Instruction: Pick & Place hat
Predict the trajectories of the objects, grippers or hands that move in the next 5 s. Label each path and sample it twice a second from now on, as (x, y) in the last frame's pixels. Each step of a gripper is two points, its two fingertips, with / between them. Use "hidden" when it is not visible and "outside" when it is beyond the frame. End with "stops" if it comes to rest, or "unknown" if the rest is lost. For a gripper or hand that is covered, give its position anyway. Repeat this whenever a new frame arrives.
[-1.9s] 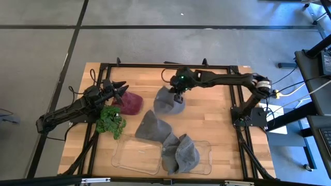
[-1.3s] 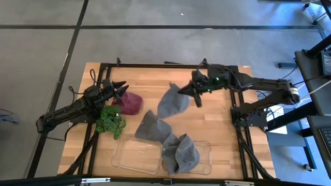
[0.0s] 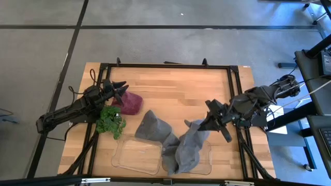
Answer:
grey bucket hat: (192, 141) (189, 159) (187, 171) (188, 168) (189, 165) (191, 163) stops
robot's left gripper: (126, 82)/(129, 85) (126, 82)/(129, 86) (126, 82)/(129, 85) (126, 82)/(129, 85) (127, 82)/(129, 85) (127, 83)/(129, 85) (128, 85)/(130, 88) (130, 88)/(131, 91) (127, 85)/(129, 90) (125, 87)/(127, 91) (121, 91)/(124, 95)
robot's right gripper: (198, 130)/(197, 130) (195, 150)/(195, 150) (191, 165)/(191, 165) (194, 165)/(194, 165) (199, 162)/(199, 162) (196, 153)/(196, 152) (197, 151)/(196, 146) (201, 134)/(200, 129) (196, 118)/(196, 113) (192, 108)/(193, 104) (191, 105)/(192, 101)

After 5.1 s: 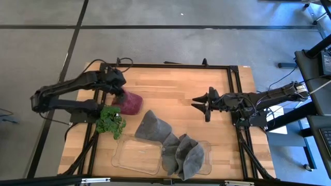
maroon hat: (128, 103) (128, 103) (128, 103) (128, 103) (128, 104) (132, 102) (134, 94) (133, 121) (130, 144) (129, 152) (128, 154)
robot's left gripper: (123, 90)/(126, 94) (118, 93)/(121, 98) (115, 92)/(118, 99) (119, 94)/(119, 101) (119, 97)/(119, 103) (125, 99)/(125, 99) (126, 90)/(126, 90) (129, 113)/(129, 113) (118, 145)/(118, 145) (119, 149)/(119, 149) (119, 151)/(119, 151)
robot's right gripper: (191, 104)/(192, 100) (191, 96)/(193, 91) (193, 84)/(195, 81) (194, 82)/(197, 79) (195, 83)/(198, 80) (195, 83)/(198, 80) (196, 85)/(199, 81) (195, 94)/(197, 90) stops

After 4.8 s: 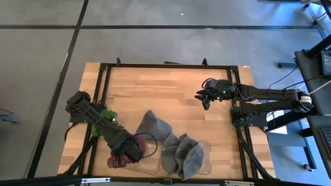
robot's left gripper: (118, 150)/(118, 150) (120, 152)/(120, 152) (122, 152)/(122, 152) (123, 151)/(123, 151) (119, 156)/(119, 156) (123, 152)/(123, 153) (122, 153)/(121, 155) (120, 149)/(120, 151) (138, 132)/(138, 134) (147, 117)/(147, 119) (145, 122)/(144, 123)

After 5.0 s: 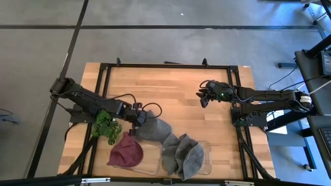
grey bucket hat: (153, 128) (153, 128) (153, 128) (153, 128) (155, 127) (157, 115) (163, 91) (167, 92) (167, 92) stops
robot's left gripper: (145, 122)/(144, 123) (146, 120)/(145, 122) (145, 119)/(144, 124) (144, 122)/(143, 126) (146, 123)/(146, 124) (151, 106)/(151, 107) (165, 83)/(165, 84) (167, 81)/(167, 82) (167, 82)/(167, 83) stops
robot's right gripper: (196, 94)/(198, 91) (196, 91)/(198, 88) (196, 91)/(198, 88) (196, 91)/(198, 88) (196, 91)/(198, 88) (190, 89)/(191, 85) (182, 89)/(183, 84) (170, 89)/(171, 83) (168, 89)/(171, 79) (168, 90)/(170, 82) (169, 87)/(169, 86)

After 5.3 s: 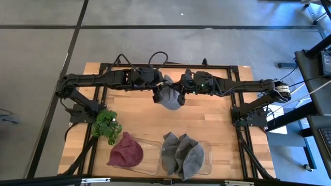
grey bucket hat: (169, 94) (174, 96) (192, 117) (208, 145) (200, 155) (197, 157) (202, 162) (204, 165) (198, 159) (196, 158) (193, 158)
robot's left gripper: (166, 80)/(167, 84) (158, 78)/(160, 85) (158, 79)/(160, 85) (167, 86)/(169, 92) (169, 93)/(171, 98) (169, 93)/(171, 98) (169, 92)/(171, 97) stops
robot's right gripper: (169, 86)/(169, 86) (174, 83)/(175, 82) (196, 105)/(196, 105) (215, 137)/(215, 137) (208, 149)/(208, 149) (205, 156)/(205, 155) (205, 160)/(205, 160) (213, 165)/(213, 165) (207, 160)/(208, 160) (201, 156)/(201, 155) (194, 154)/(194, 154)

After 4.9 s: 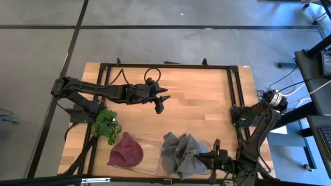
robot's left gripper: (168, 90)/(170, 95) (166, 91)/(168, 97) (166, 91)/(168, 96) (165, 91)/(168, 96) (164, 90)/(167, 95) (164, 90)/(167, 95) (155, 85)/(158, 90) (138, 87)/(140, 92) (128, 86)/(130, 91) (130, 87)/(132, 92) (128, 84)/(130, 88)
robot's right gripper: (195, 155)/(195, 154) (195, 156)/(195, 156) (197, 163)/(197, 162) (196, 161)/(196, 160) (193, 158)/(193, 157) (193, 159)/(193, 151) (201, 145)/(200, 136) (207, 124)/(204, 116) (210, 115)/(209, 107) stops

